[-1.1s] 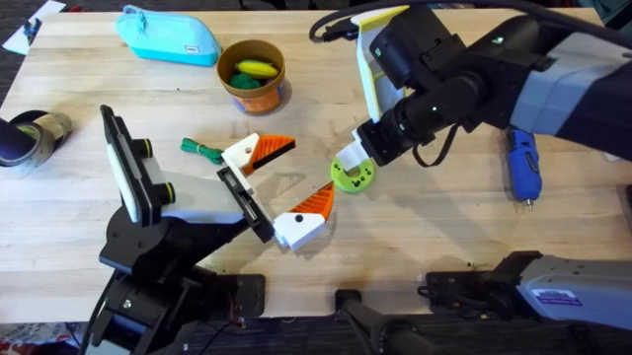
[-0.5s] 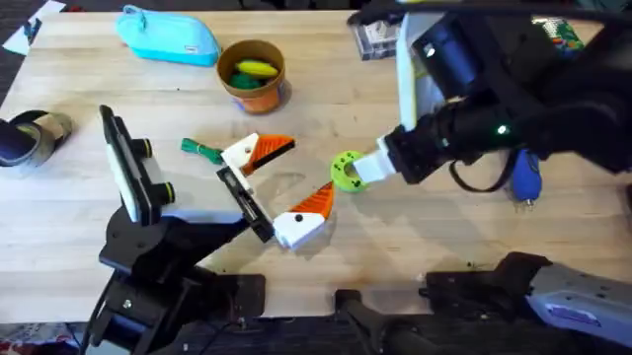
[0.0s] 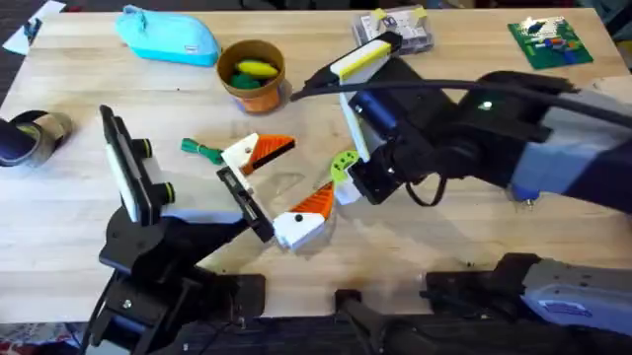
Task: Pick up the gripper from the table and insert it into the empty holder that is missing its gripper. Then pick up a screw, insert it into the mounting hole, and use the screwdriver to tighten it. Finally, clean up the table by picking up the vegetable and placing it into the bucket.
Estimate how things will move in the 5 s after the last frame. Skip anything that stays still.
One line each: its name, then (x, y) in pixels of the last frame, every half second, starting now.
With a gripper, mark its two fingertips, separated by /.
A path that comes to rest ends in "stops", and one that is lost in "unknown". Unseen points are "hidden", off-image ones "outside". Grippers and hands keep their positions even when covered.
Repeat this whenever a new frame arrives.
green ring-shaped screw holder: (353, 172) (353, 172) (353, 172) (355, 176) (359, 183) stops
left gripper: (294, 143)/(333, 181) (294, 143)/(333, 181) (294, 143)/(333, 181) (296, 145)/(334, 184) (307, 153)/(341, 200) (318, 166)/(345, 221) stops
right gripper: (348, 191)/(357, 177) (349, 187)/(356, 177) (351, 184)/(355, 179) (358, 181)/(361, 177) (361, 158)/(364, 155) (311, 162)/(314, 158) (291, 166)/(294, 162) (279, 170)/(282, 166) (271, 171)/(274, 167) stops

